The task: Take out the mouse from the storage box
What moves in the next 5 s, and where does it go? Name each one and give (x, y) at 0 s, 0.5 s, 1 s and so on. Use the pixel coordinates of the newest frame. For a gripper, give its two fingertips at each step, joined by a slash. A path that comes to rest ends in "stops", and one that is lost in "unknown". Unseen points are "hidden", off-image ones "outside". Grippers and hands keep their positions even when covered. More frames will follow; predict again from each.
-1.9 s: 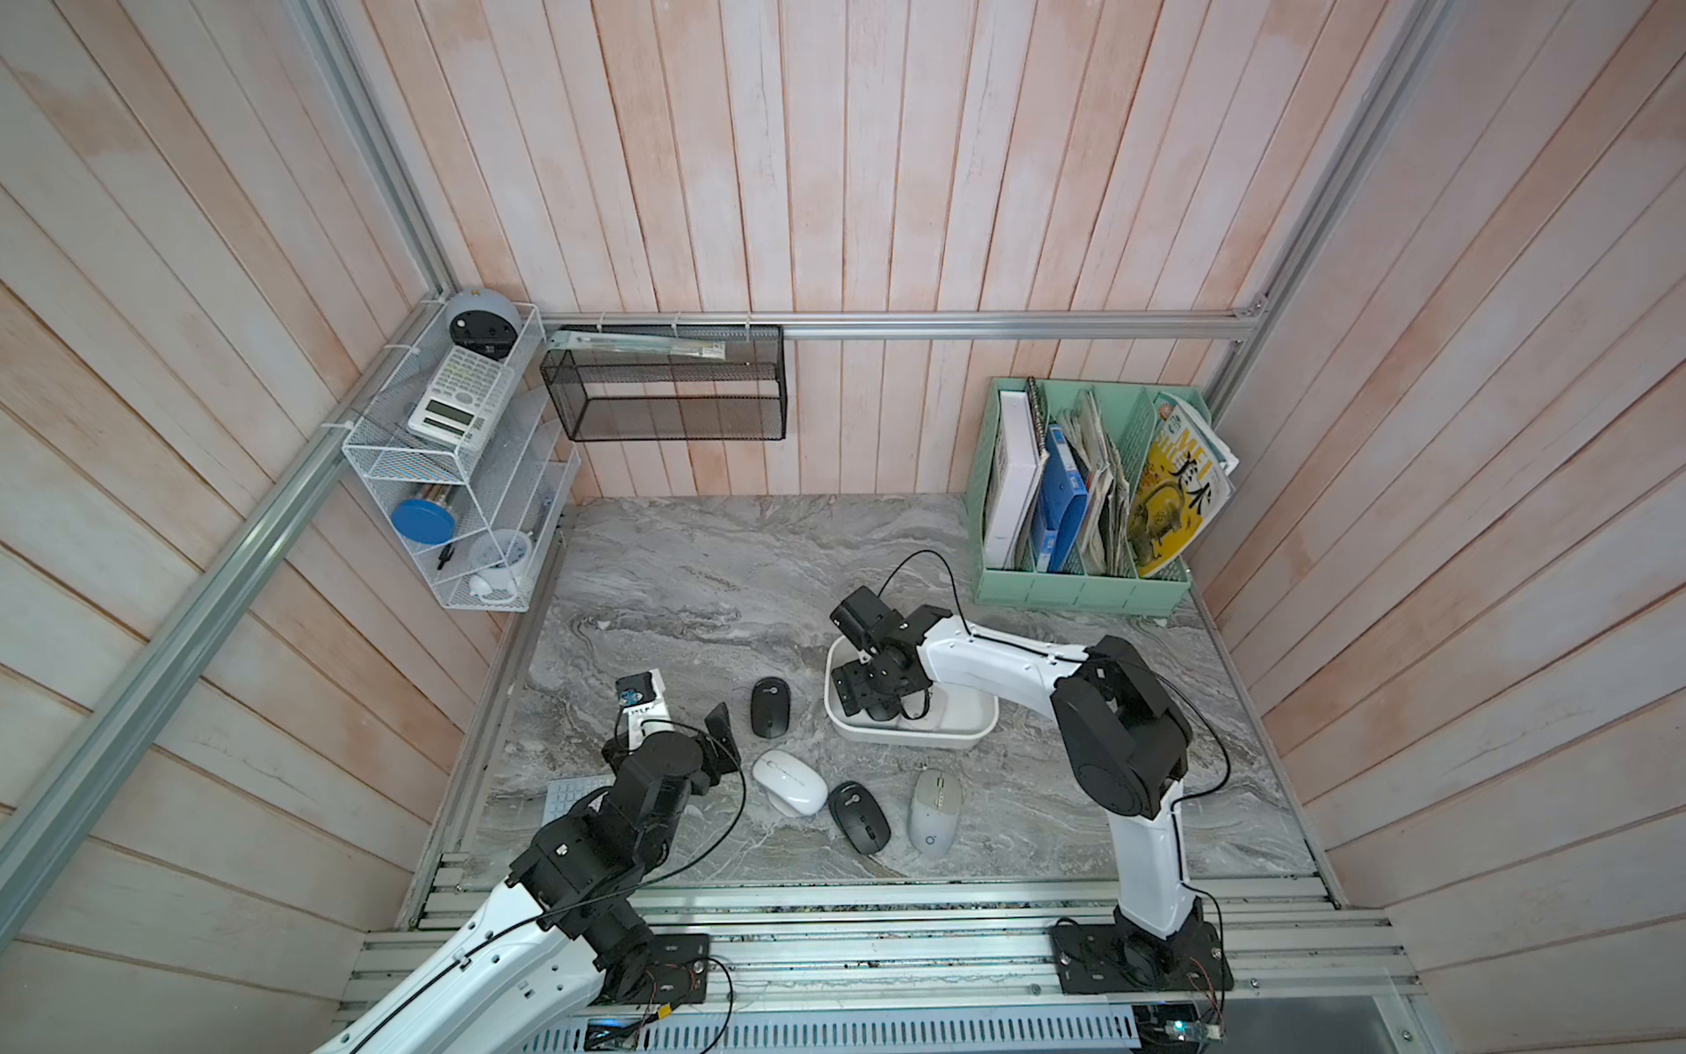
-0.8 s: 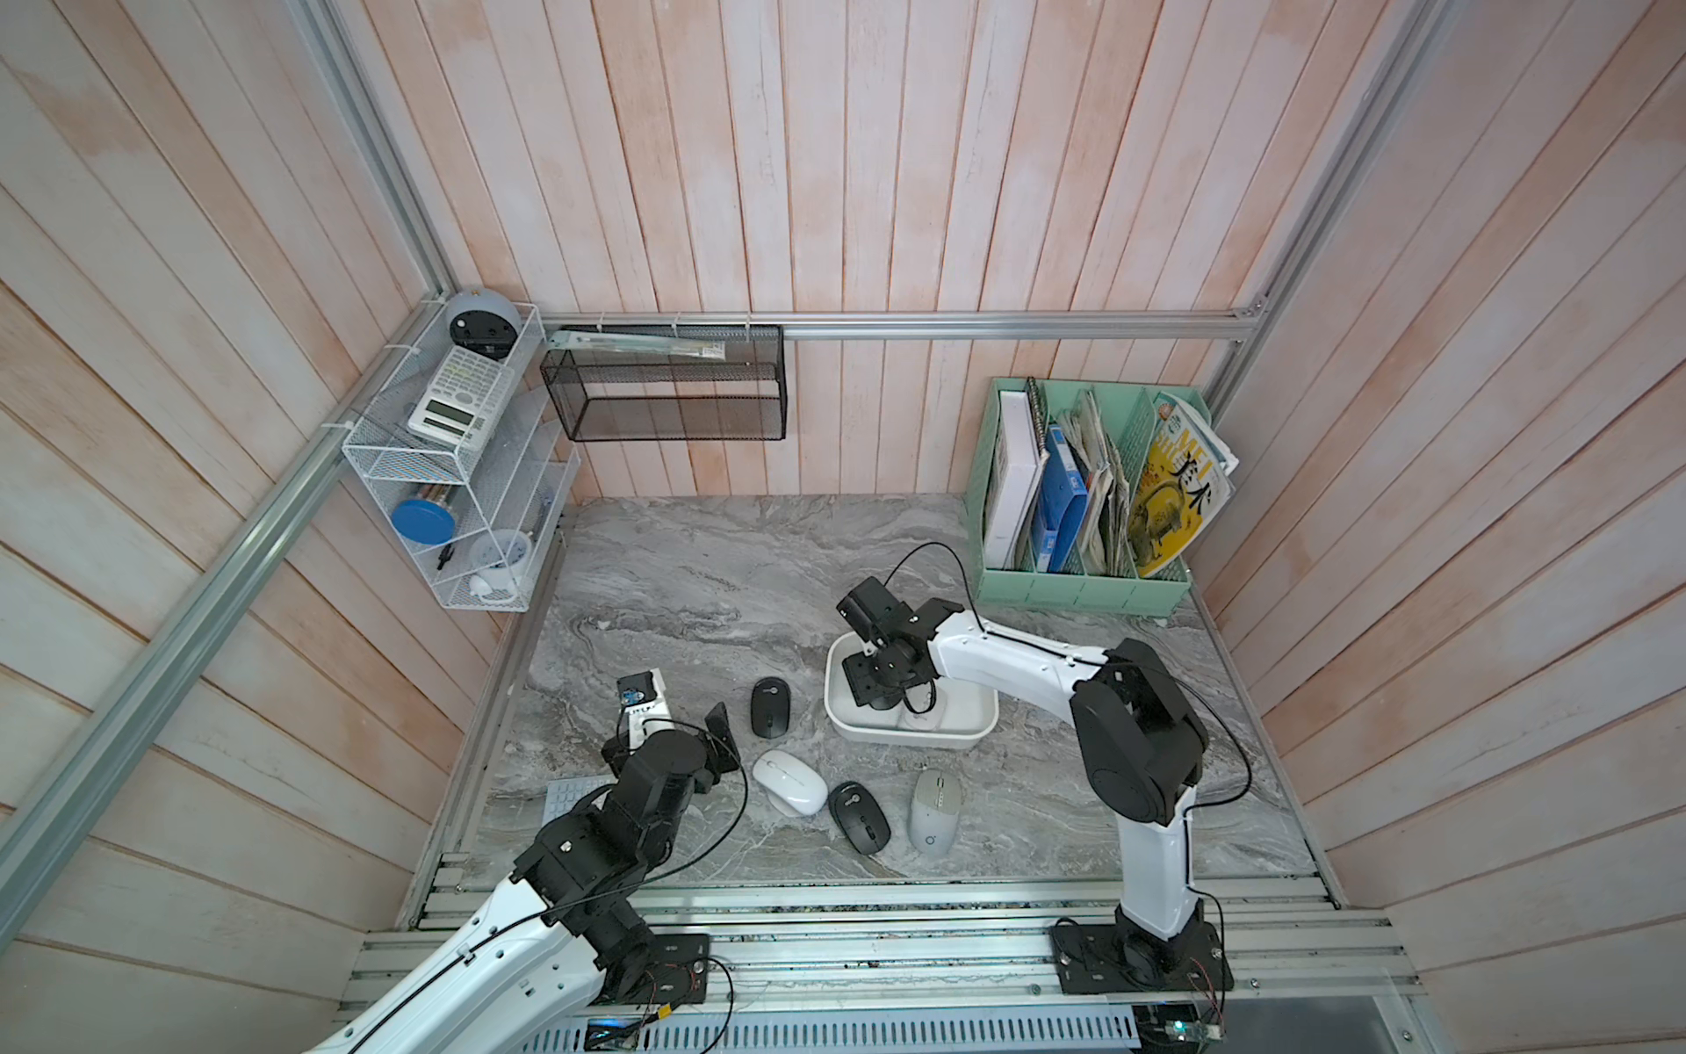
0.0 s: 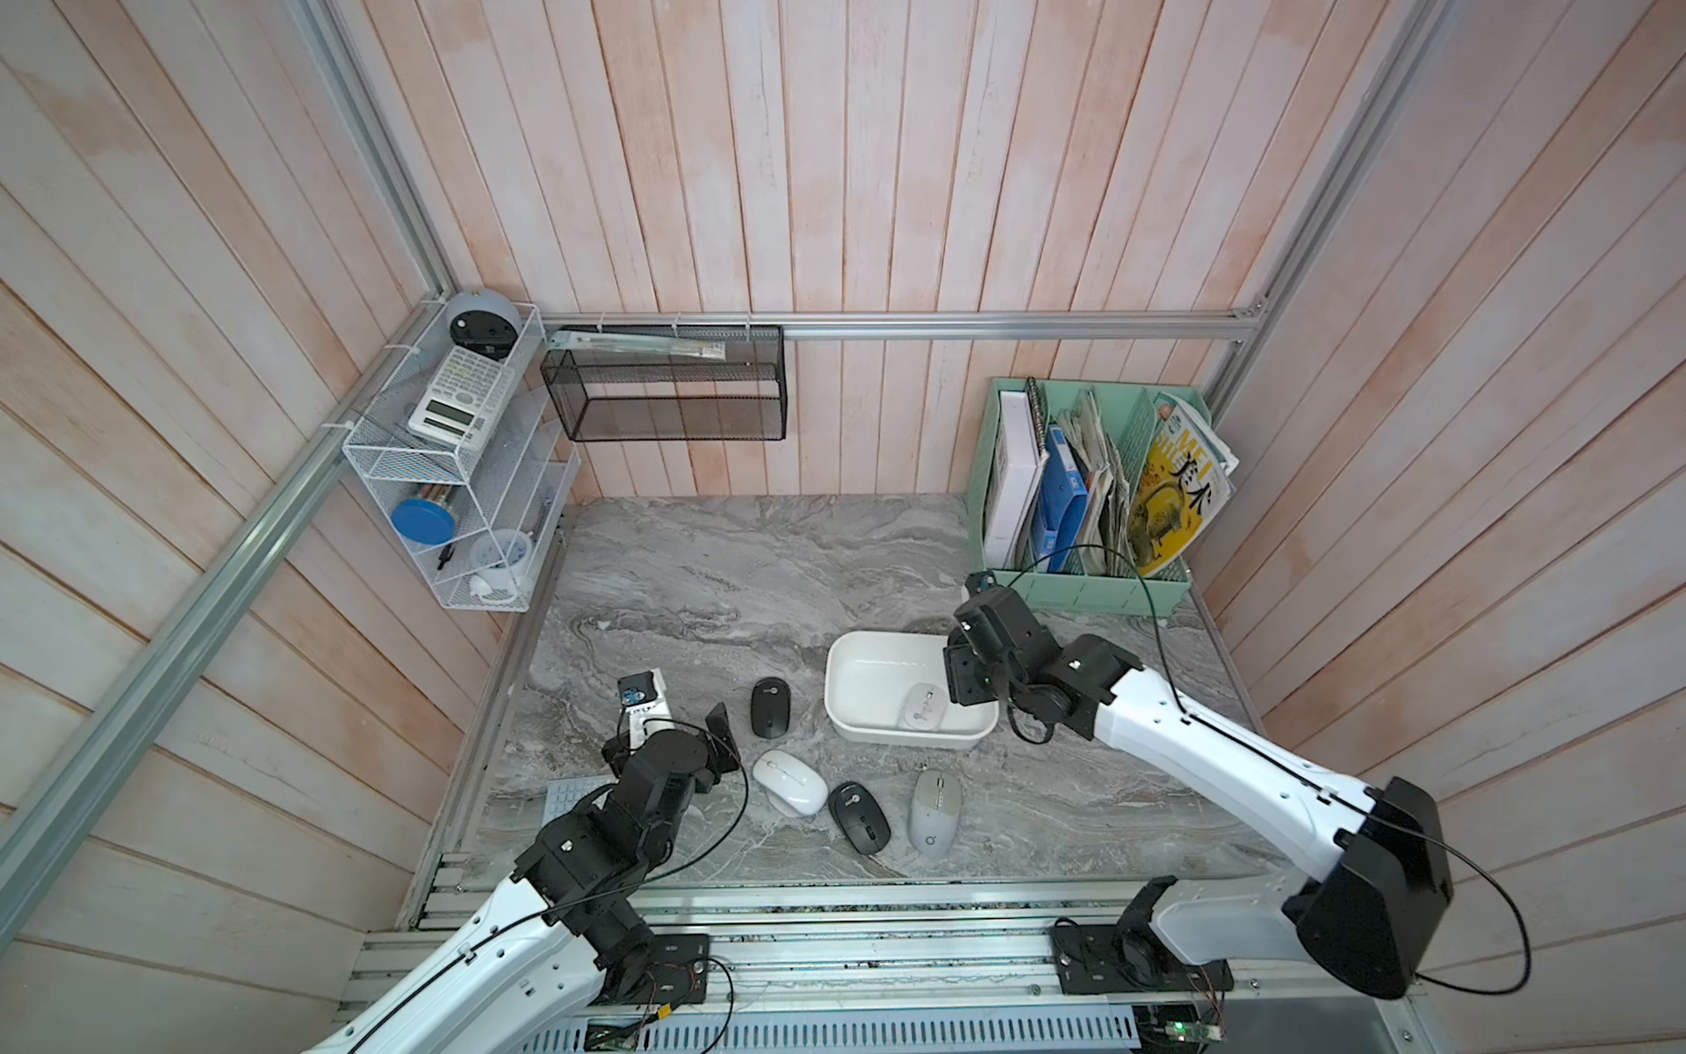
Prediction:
black computer mouse: (967, 669) (1051, 680) (1037, 696) (1020, 714) stops
robot's left gripper: (651, 724)/(722, 708) (648, 724)/(720, 707) (650, 723)/(722, 707) (651, 721)/(723, 705) (662, 719)/(733, 705) (748, 679)/(815, 681) (842, 660)/(902, 689) (861, 682)/(906, 722) (865, 694)/(900, 729) (857, 674)/(889, 703) (871, 684)/(901, 717)
robot's right gripper: (949, 665)/(994, 657) (1032, 675)/(1077, 683) (1024, 697)/(1067, 707) (998, 715)/(1044, 726) (1001, 695)/(1057, 707) (1036, 708)/(1098, 722) stops

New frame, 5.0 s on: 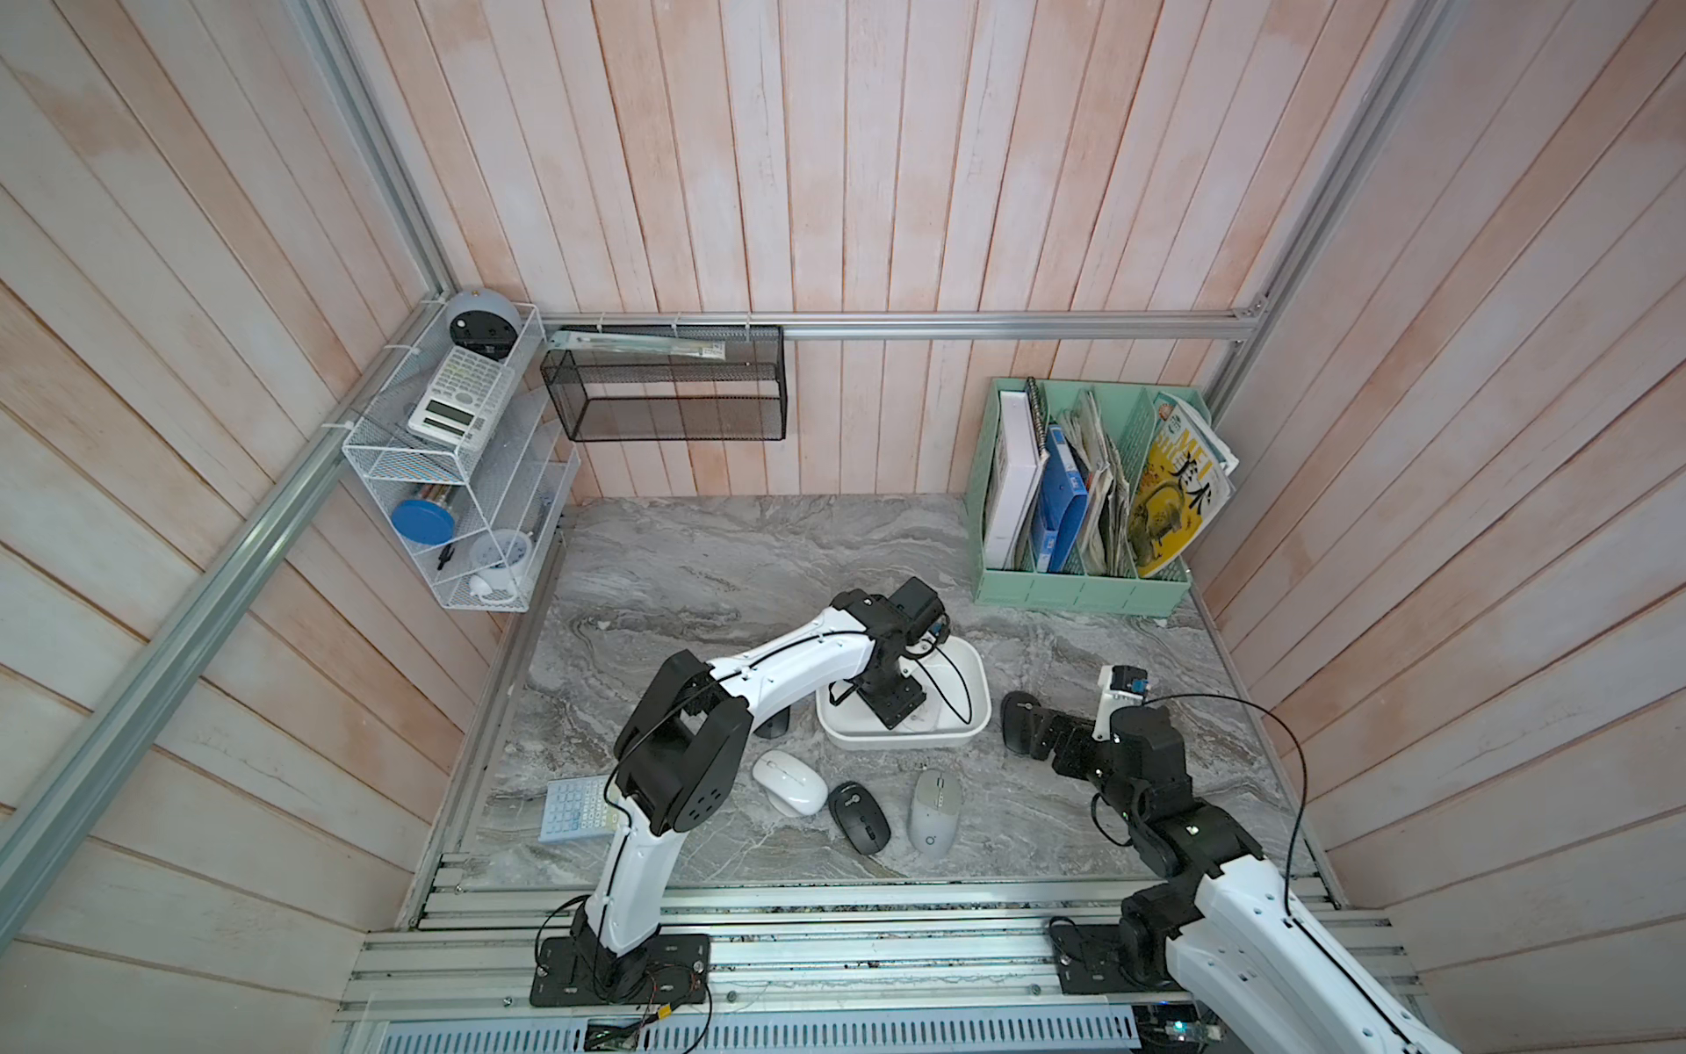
robot's left gripper: (871, 684)/(901, 717) (854, 696)/(882, 727) (865, 682)/(896, 714) (889, 694)/(919, 729) (878, 673)/(910, 704) (891, 680)/(925, 715) (891, 679)/(930, 711) (896, 675)/(929, 699) (904, 664)/(937, 688) (914, 684)/(948, 714) (953, 756)/(989, 792)

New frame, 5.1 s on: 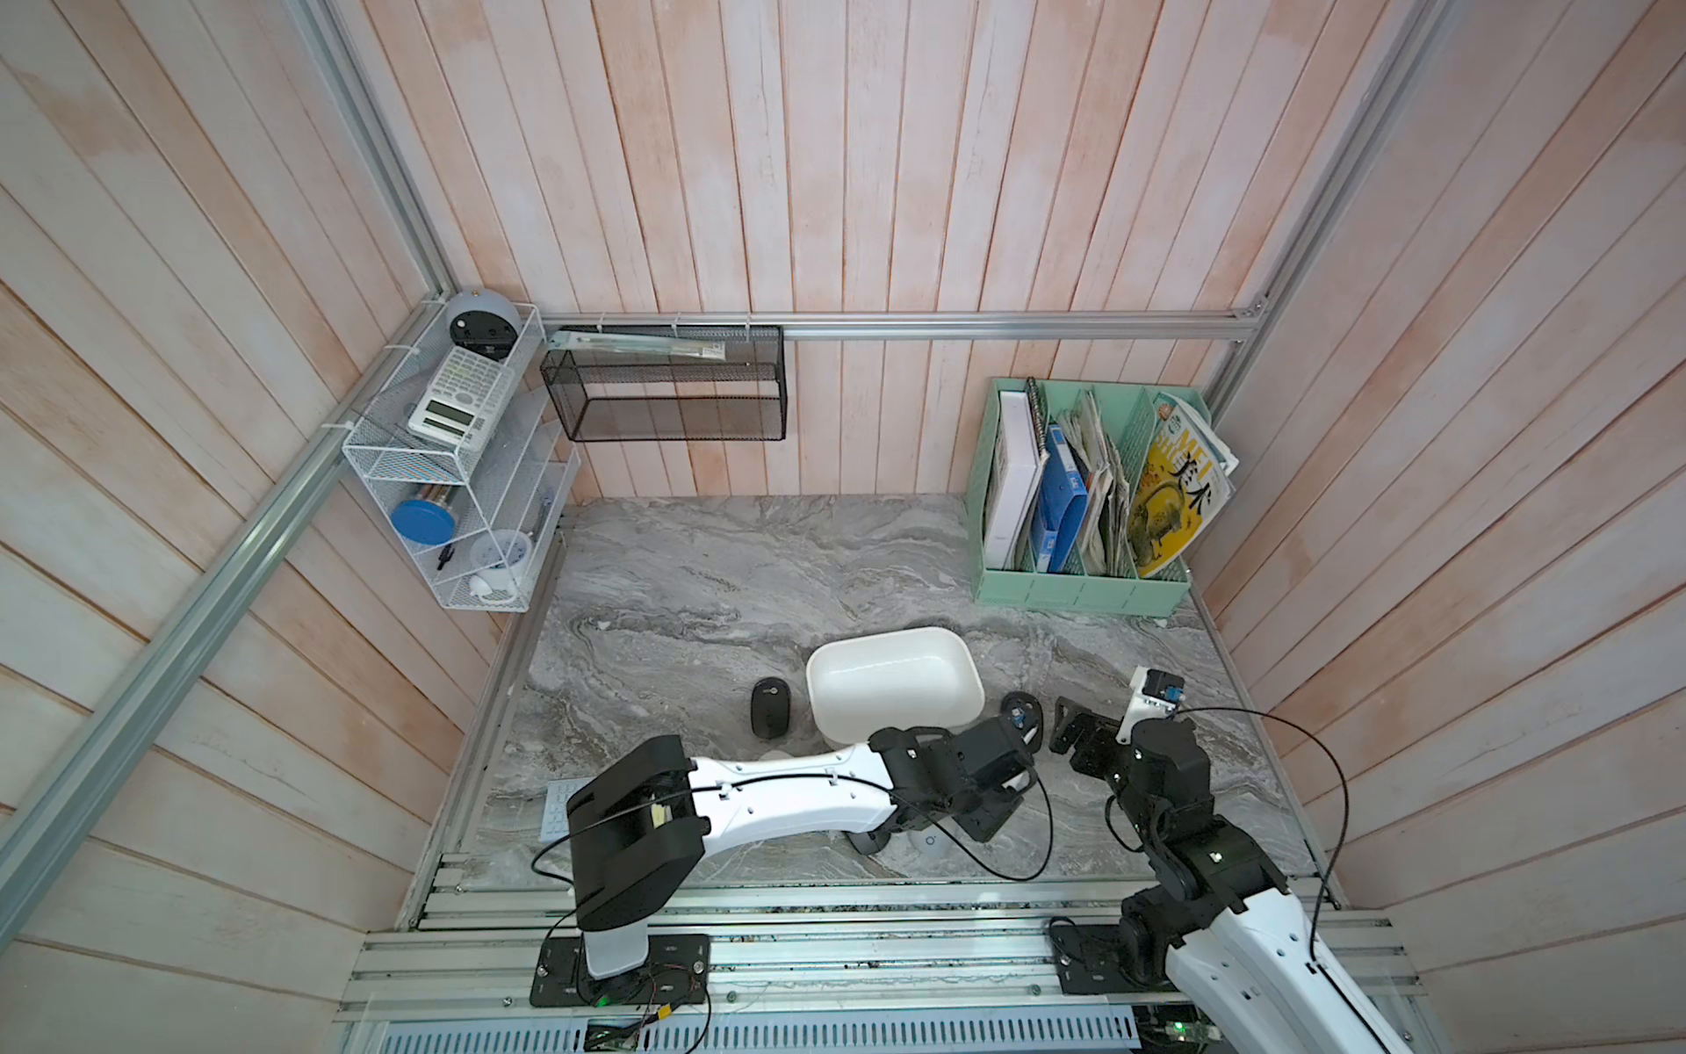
robot's left gripper: (970, 769)/(1007, 805) (988, 796)/(1027, 827) (991, 797)/(1031, 826) (987, 798)/(1031, 829) (968, 763)/(1022, 797) (854, 740)/(921, 771) (713, 694)/(785, 687) (565, 670)/(633, 635) (587, 672)/(655, 653) (588, 644)/(652, 624) (591, 648)/(655, 629)
robot's right gripper: (1059, 700)/(1122, 720) (1079, 700)/(1143, 725) (1096, 704)/(1161, 732) (1098, 706)/(1163, 735) (1094, 708)/(1159, 737) (1066, 704)/(1127, 724) (1018, 724)/(1086, 723) (1081, 641)/(1164, 652) (1088, 662)/(1164, 676) (1075, 659)/(1146, 668) (1067, 650)/(1133, 657)

